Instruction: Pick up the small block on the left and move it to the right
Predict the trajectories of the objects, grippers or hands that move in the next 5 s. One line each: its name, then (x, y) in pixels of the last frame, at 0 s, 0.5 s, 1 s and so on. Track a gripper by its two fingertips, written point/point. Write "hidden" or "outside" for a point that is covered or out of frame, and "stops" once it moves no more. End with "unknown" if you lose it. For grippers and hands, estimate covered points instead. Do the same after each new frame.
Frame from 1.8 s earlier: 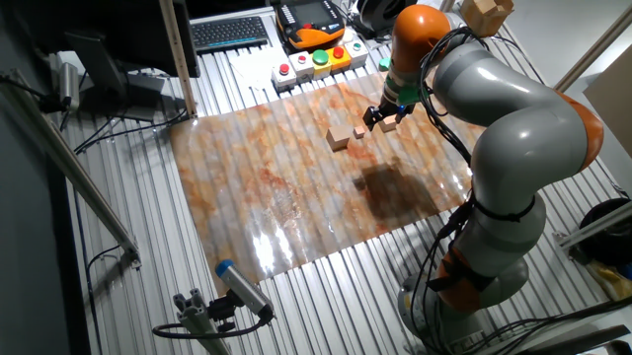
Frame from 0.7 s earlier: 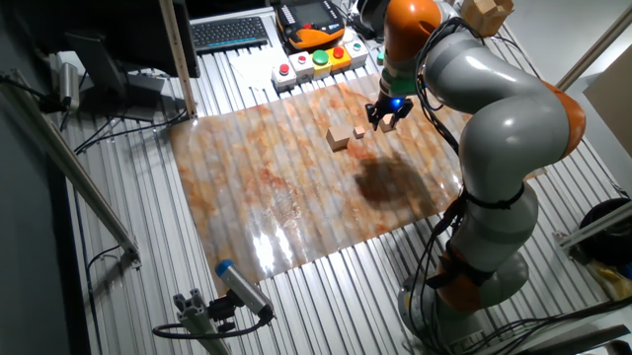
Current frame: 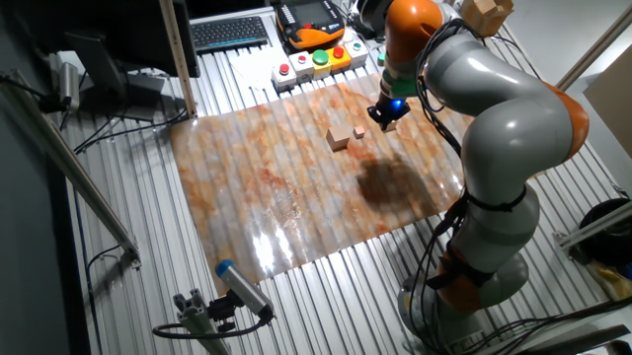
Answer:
gripper: (381, 127)/(381, 127) (382, 128)/(382, 128) (382, 128)/(382, 128) (382, 128)/(382, 128) (382, 128)/(382, 128) (381, 127)/(381, 127) (382, 127)/(382, 127) (381, 127)/(381, 127) (381, 127)/(381, 127) (381, 127)/(382, 127) (381, 120)/(392, 118)

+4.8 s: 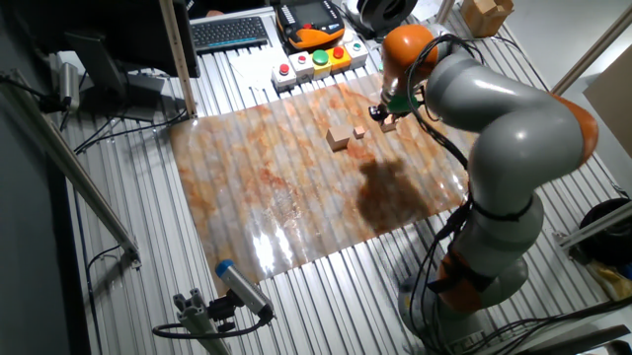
gripper: (381, 123)/(389, 122) (381, 115)/(397, 114) (377, 116)/(396, 115) (377, 117)/(396, 116) (377, 117)/(396, 117) (377, 116)/(396, 117) (378, 110)/(397, 109) (375, 110)/(393, 109) (376, 114)/(394, 111) (376, 117)/(393, 115) (379, 118)/(391, 115)

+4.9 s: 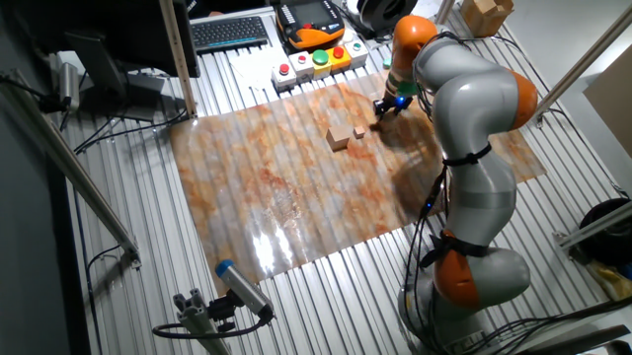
medium wooden block: (387, 121) (384, 117) (376, 117) (367, 121) (363, 123) (362, 124) (356, 122) (345, 123) (331, 128) (317, 132) (315, 135)
gripper: (378, 118)/(390, 115) (377, 114)/(390, 112) (369, 111)/(382, 111) (357, 118)/(371, 119) (354, 118)/(368, 120) (354, 118)/(368, 120) (354, 116)/(367, 120) (340, 112)/(353, 117) (326, 117)/(338, 124) (312, 125)/(324, 133) (302, 129)/(316, 134)

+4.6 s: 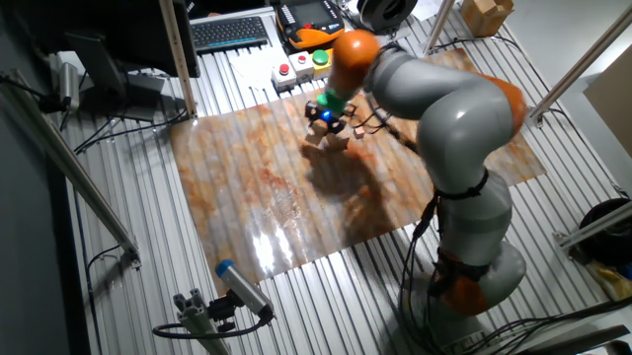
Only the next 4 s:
medium wooden block: (317, 132) (315, 136) (312, 139) (312, 141) stops
gripper: (312, 125)/(324, 133) (302, 129)/(316, 134) (307, 130)/(320, 134) (306, 135)/(319, 139) (306, 135)/(319, 140) (305, 138)/(318, 143) (302, 136)/(320, 143) (315, 129)/(327, 133) (329, 124)/(332, 124)

